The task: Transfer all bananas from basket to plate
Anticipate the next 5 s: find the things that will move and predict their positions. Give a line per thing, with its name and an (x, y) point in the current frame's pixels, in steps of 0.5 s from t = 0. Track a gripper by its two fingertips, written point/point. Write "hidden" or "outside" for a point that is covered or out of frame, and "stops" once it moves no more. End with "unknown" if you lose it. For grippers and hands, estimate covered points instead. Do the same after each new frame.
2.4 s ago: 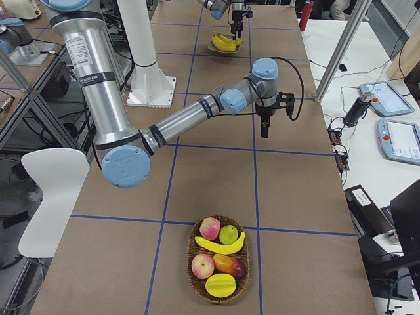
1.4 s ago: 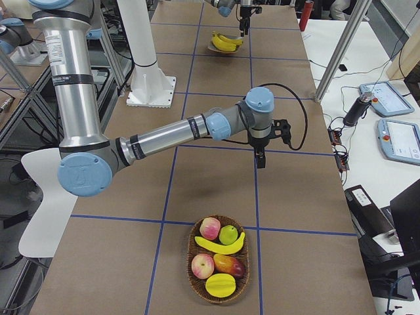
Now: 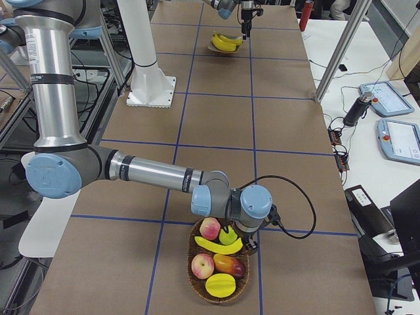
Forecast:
robot's right gripper: (234, 226)/(245, 248) (231, 232)/(243, 251) (221, 232)/(227, 255) (224, 231)/(222, 252) (222, 235)/(218, 253) (218, 239)/(214, 256) (219, 237)/(215, 253) (218, 234)/(214, 250) (216, 233)/(213, 249) stops

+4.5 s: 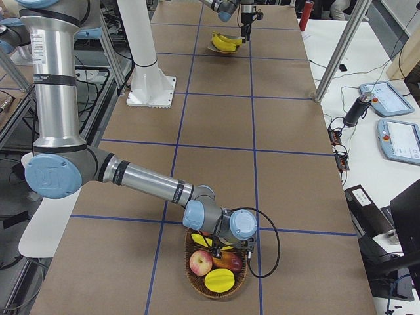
yellow banana: (217, 243) (217, 242) (217, 241) (217, 240) (217, 239) (217, 238) (225, 230) (236, 218) (247, 204) (257, 162) (261, 125)
robot's right gripper: (215, 233)/(212, 249) (215, 232)/(212, 247) (214, 231)/(211, 246) (213, 234)/(212, 244) (214, 235)/(212, 242) (215, 234)/(214, 241) (219, 236)/(218, 244) (230, 229)/(229, 238) (246, 199)/(245, 208) (254, 143)/(252, 150) (259, 108)/(256, 115)

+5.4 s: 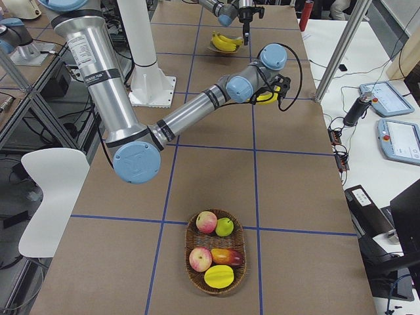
yellow banana: (263, 98) (256, 89) (248, 80) (243, 74) (240, 72) (237, 69) stops
robot's left gripper: (246, 45)/(247, 42) (232, 57)/(231, 51) (226, 61)/(224, 54) (226, 61)/(223, 54) (225, 61)/(223, 54) (222, 63)/(220, 56) (219, 65)/(217, 58) (216, 68)/(214, 61) (214, 70)/(212, 64) stops
robot's right gripper: (254, 95)/(252, 101) (247, 89)/(246, 94) (238, 81)/(237, 87) (228, 69)/(227, 75) (225, 68)/(224, 74) stops

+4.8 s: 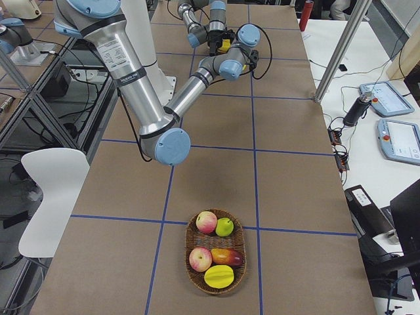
yellow banana: (235, 68) (235, 68) (235, 68) (234, 66) (233, 65) (232, 63) (247, 46) (258, 32) (254, 28) (250, 24) (246, 20)
robot's left gripper: (214, 72)/(212, 67) (214, 72)/(212, 67) (214, 73)/(213, 69) (215, 73)/(214, 70) (215, 74)/(214, 71) (218, 74)/(218, 72) (236, 59)/(234, 58) (251, 37)/(247, 37) (254, 31)/(250, 31) (252, 28)/(246, 29) (247, 19)/(242, 20)
robot's right gripper: (224, 67)/(224, 72) (224, 66)/(224, 72) (224, 67)/(223, 72) (224, 67)/(223, 73) (226, 61)/(224, 76) (232, 61)/(229, 78) (240, 65)/(237, 83) (245, 70)/(241, 87) (247, 72)/(242, 90) (248, 75)/(243, 92) (248, 78)/(242, 95)

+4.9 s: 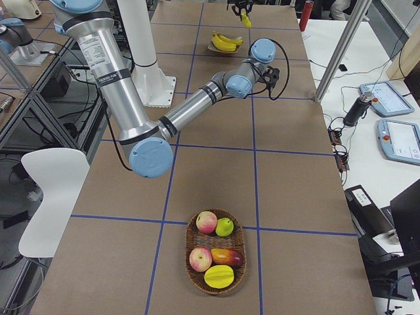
yellow banana: (246, 20) (242, 19) (239, 23) (235, 26) (233, 30) (230, 33) (228, 36) stops
robot's left gripper: (247, 20)/(242, 21) (244, 17)/(239, 19) (242, 20)/(237, 21) (238, 23)/(233, 24) (234, 27)/(229, 28) (232, 30)/(227, 30) (231, 31)/(226, 32) (230, 32)/(224, 33) (232, 31)/(220, 33) (232, 30)/(220, 32) (231, 23)/(219, 24)
robot's right gripper: (248, 78)/(242, 95) (251, 81)/(245, 98) (256, 109)/(254, 127) (257, 130)/(257, 148) (255, 134)/(254, 152) stops

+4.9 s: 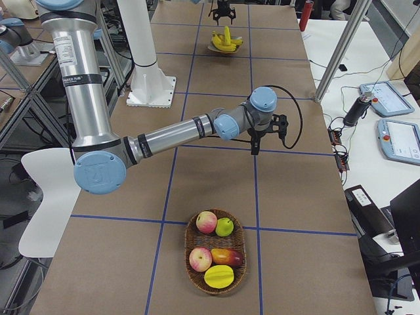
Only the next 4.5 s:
robot's left gripper: (231, 24)/(219, 25) (235, 17)/(222, 18) (244, 1)/(234, 5) outside outside outside outside outside stops
robot's right gripper: (254, 133)/(254, 152) (252, 140)/(252, 158) (245, 165)/(247, 185) (240, 193)/(241, 215) (241, 203)/(239, 228) (241, 204)/(238, 228) (243, 196)/(240, 221) (242, 196)/(240, 220) (239, 197)/(237, 221) (238, 198)/(236, 221)

